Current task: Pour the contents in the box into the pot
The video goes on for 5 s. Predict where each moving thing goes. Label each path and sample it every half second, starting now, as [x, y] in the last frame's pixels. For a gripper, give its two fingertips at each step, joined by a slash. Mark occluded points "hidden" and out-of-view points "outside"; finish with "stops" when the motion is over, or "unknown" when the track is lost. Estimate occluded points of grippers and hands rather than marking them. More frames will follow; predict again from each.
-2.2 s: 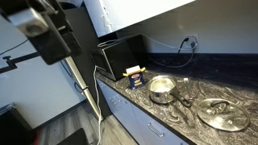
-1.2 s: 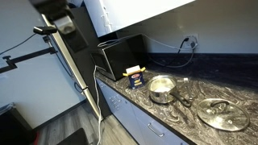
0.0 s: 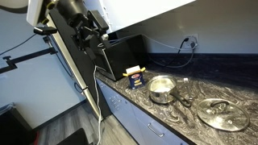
gripper: [109, 49]/[94, 59] [111, 66]/[96, 76] [113, 71]/[97, 82] [114, 72]/[99, 82] [121, 71]/[110, 81] [117, 77]/[110, 84] [118, 78]/[111, 85] [121, 74]/[122, 79] [125, 77]/[127, 80] [123, 80]/[123, 85] [126, 80]/[125, 85]

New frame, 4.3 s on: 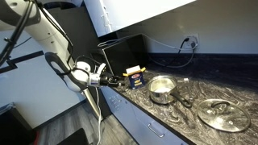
gripper: [124, 79]/[125, 83] [124, 80]/[124, 85] [126, 80]/[125, 85] [127, 81]/[126, 86] [128, 79]/[129, 84] [132, 81]/[133, 86] [134, 82]/[135, 86] [135, 82]/[135, 85] [134, 82]/[135, 85] [134, 80]/[133, 83] [136, 78]/[134, 81]

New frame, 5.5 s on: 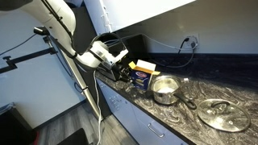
blue pasta box: [142, 77] [142, 79] [141, 81] [141, 80] [143, 77] [144, 74] [146, 72] [146, 71] [146, 70] stops
yellow dry pasta: hidden hidden hidden hidden hidden [159, 81] [161, 82] [163, 82] [164, 83] stops
gripper: [137, 79]/[135, 83] [136, 81]/[134, 84] [135, 82]/[133, 85] [134, 80]/[132, 84] [136, 76]/[134, 80] [137, 72]/[135, 76] [137, 69]/[134, 72] [138, 68]/[135, 71] [138, 66]/[135, 70] [138, 65]/[135, 68] [138, 63]/[136, 67]

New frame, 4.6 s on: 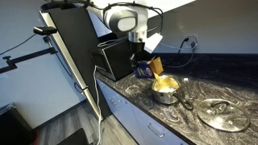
blue pasta box: [147, 69] [147, 68] [147, 68] [147, 67] [146, 67] [145, 68] [146, 68] [149, 68] [151, 67] [152, 63] [153, 57]
gripper: [138, 64]/[136, 68] [138, 63]/[135, 67] [138, 63]/[136, 66] [138, 62]/[136, 65] [138, 61]/[135, 65] [135, 63]/[133, 67] [138, 66]/[135, 69] [142, 67]/[139, 70] [143, 68]/[140, 71] [144, 65]/[141, 69] [146, 61]/[144, 65]

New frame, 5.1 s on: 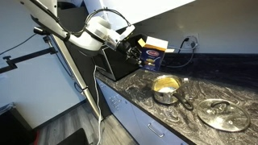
blue pasta box: [153, 56] [150, 50] [143, 56] [141, 65] [142, 73] [143, 76] stops
gripper: [146, 61]/[144, 64] [145, 56]/[145, 59] [139, 62]/[140, 64] [137, 70]/[138, 73] [138, 77]/[139, 79] [140, 81]/[142, 83] [140, 80]/[142, 83] [137, 79]/[139, 85] [134, 75]/[135, 81] [130, 70]/[131, 75] [128, 64]/[129, 70]

